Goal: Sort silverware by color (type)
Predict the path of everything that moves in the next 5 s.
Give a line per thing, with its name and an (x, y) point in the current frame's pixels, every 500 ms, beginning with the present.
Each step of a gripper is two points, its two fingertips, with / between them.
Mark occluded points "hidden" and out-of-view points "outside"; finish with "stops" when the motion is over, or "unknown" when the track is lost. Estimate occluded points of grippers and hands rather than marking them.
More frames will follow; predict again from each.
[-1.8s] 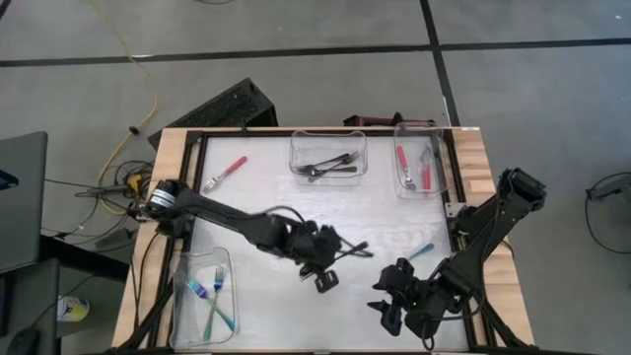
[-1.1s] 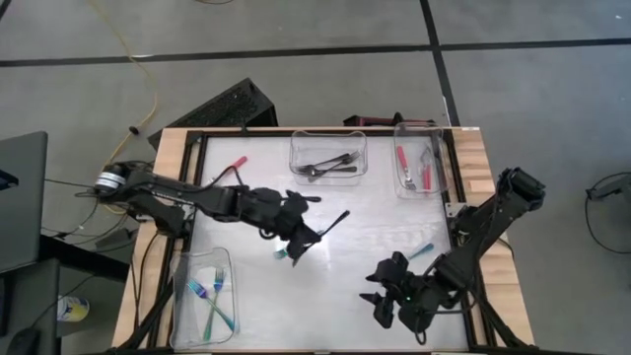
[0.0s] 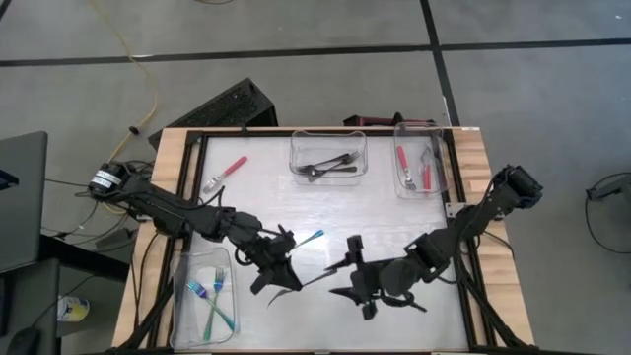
black fork: (301, 285) (301, 283) (301, 282) (300, 282) (299, 283) (304, 264) (317, 214) (329, 165) (327, 169) stops
robot's left gripper: (302, 289)/(302, 289) (301, 288)/(301, 288) (302, 287)/(302, 287) (302, 287)/(302, 287) (302, 287)/(302, 287) (303, 286)/(302, 286) (290, 256)/(290, 262) (269, 246)/(268, 254) (282, 237)/(285, 244) (295, 234)/(302, 246) (297, 236)/(301, 248)
robot's right gripper: (331, 293)/(327, 271) (330, 283)/(325, 262) (329, 274)/(326, 260) (330, 276)/(329, 269) (332, 278)/(330, 272) (332, 277)/(332, 276) (343, 261)/(343, 261) (348, 170)/(349, 170) (349, 157)/(351, 154) (367, 167)/(373, 156) (380, 188)/(386, 175)

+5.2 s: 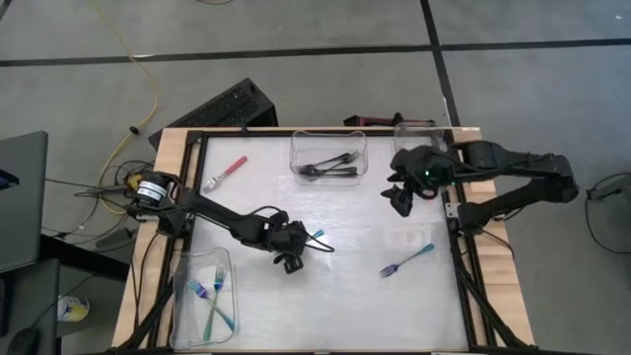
iridescent fork with teal tines: (300, 245) (300, 237) (215, 296) (211, 306) (213, 292) (220, 288) stops
iridescent fork with purple tines: (407, 260) (407, 260) (407, 260) (407, 260) hidden hidden hidden hidden (349, 250) (333, 246) (318, 242)
robot's left gripper: (297, 238)/(300, 248) (303, 241)/(303, 241) (223, 295)/(223, 295) (195, 296)/(195, 296) (203, 295)/(198, 297) (214, 292)/(204, 300) (255, 248)/(259, 261) (264, 240)/(271, 248) (287, 283)/(287, 294) (301, 245)/(299, 257) (301, 233)/(300, 243)
robot's right gripper: (381, 193)/(388, 180) (378, 190)/(387, 175) (354, 195)/(360, 179) (379, 257)/(380, 239) (407, 277)/(401, 260) (408, 270)/(402, 255) (405, 267)/(404, 266) (382, 259)/(381, 258) (346, 251)/(346, 250) (326, 240)/(326, 239) (313, 244)/(313, 243)

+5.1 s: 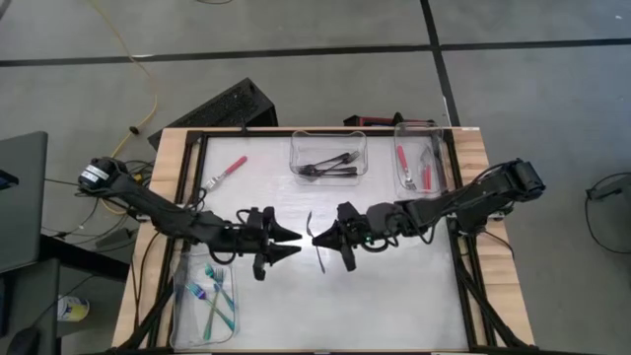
iridescent fork with purple tines: (314, 242) (318, 235) (321, 228) (324, 223) (319, 224) (285, 238) (225, 297) (215, 309) (219, 305) stops
robot's left gripper: (302, 232)/(301, 241) (299, 212)/(302, 220) (312, 194)/(317, 203) (315, 184)/(322, 191) (321, 191)/(321, 191) (284, 193)/(284, 193) (231, 264)/(231, 264) (222, 278)/(222, 279) (224, 237)/(224, 248) (217, 164)/(224, 171) (210, 171)/(215, 178)
robot's right gripper: (313, 243)/(313, 242) (315, 225)/(315, 224) (318, 218)/(319, 217) (321, 222)/(321, 221) (320, 223)/(321, 222) (325, 224)/(328, 208) (326, 226)/(330, 208) (321, 232)/(326, 214) (322, 236)/(326, 220) (323, 246)/(327, 233) (330, 264)/(333, 250)

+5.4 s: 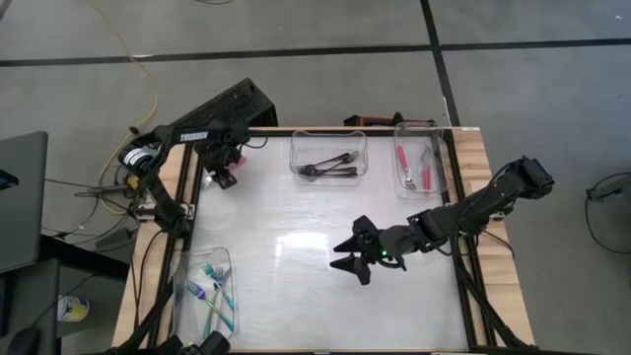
red-handled fork: (224, 173) (224, 166) (256, 146) (283, 148) (295, 152) (297, 153) (297, 154) (299, 164) (366, 153) (418, 155) (421, 160)
robot's left gripper: (206, 173)/(211, 180) (206, 177)/(206, 177) (245, 169)/(245, 169) (288, 153)/(288, 153) (305, 162)/(305, 162) (305, 161)/(305, 161) (307, 162)/(307, 162) (310, 171)/(310, 171) (291, 187)/(294, 193) stops
robot's right gripper: (330, 264)/(334, 250) (333, 271)/(336, 256) (350, 248)/(354, 232) (321, 201)/(328, 189) (317, 184)/(324, 175) (315, 180)/(321, 172) (310, 181)/(313, 177) (314, 182)/(315, 182) (391, 159)/(391, 159) (440, 162)/(441, 162) (449, 153)/(449, 153)

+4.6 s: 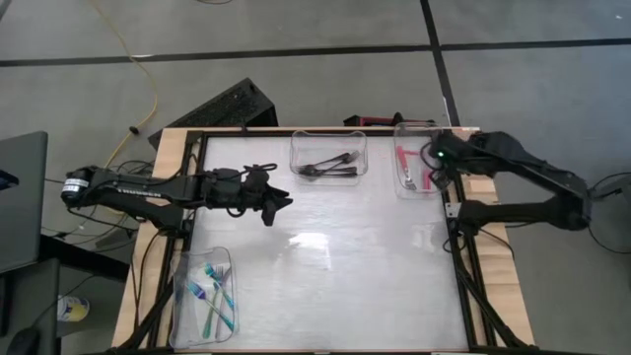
red-handled fork: (427, 156) (419, 161) (411, 166) stops
robot's left gripper: (289, 191)/(292, 195) (289, 191)/(292, 196) (289, 191)/(292, 196) (288, 194)/(292, 199) (278, 195)/(278, 201) (263, 184)/(264, 187) (242, 178)/(242, 178) (246, 187)/(246, 187) (244, 191)/(244, 191) (247, 199)/(247, 199) (249, 202)/(249, 202)
robot's right gripper: (450, 160)/(450, 160) (449, 157)/(449, 157) (436, 164)/(443, 162) (427, 167)/(443, 162) (404, 184)/(413, 177) (385, 169)/(386, 163) (408, 162)/(408, 162) (399, 176)/(399, 176) (398, 184)/(398, 184) (400, 189)/(400, 189) (398, 196)/(398, 195)

